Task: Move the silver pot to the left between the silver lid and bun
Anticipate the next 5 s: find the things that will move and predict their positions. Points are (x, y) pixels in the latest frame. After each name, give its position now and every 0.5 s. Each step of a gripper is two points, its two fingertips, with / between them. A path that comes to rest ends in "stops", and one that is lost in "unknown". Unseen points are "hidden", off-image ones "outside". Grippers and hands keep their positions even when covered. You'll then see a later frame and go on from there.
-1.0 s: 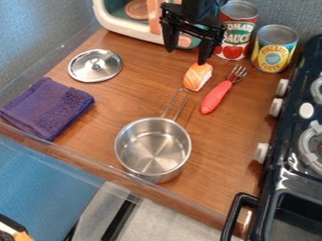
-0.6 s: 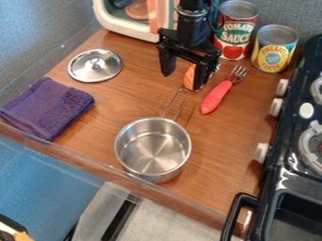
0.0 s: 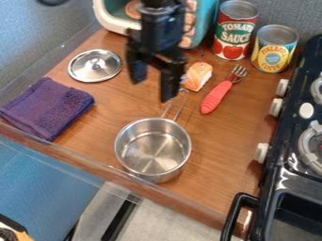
silver pot with wire handle: (153, 148) (153, 148) (151, 146) (150, 145) (149, 144) (154, 147) (176, 157) (178, 158) (178, 158) (173, 156) (166, 152)
black robot gripper: (137, 83)/(166, 102) (130, 123)/(156, 151) (130, 147)/(153, 180) (135, 163)/(153, 195) (157, 147)/(165, 153) (156, 151)/(166, 161) (146, 152)/(169, 183) (153, 148)/(179, 179) (161, 157)/(186, 190) (167, 173)/(184, 198) (177, 176)/(184, 186)

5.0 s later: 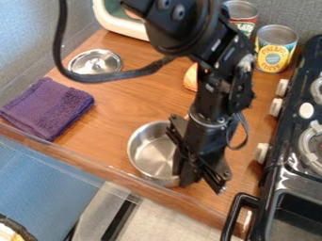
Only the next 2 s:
silver pot with wire handle: (166, 152) (171, 115) (177, 78) (152, 72) (143, 72)
black robot gripper: (177, 176)/(184, 186) (189, 129)/(197, 136) (202, 82)/(210, 85) (175, 72)/(183, 75) (167, 75)/(174, 77)

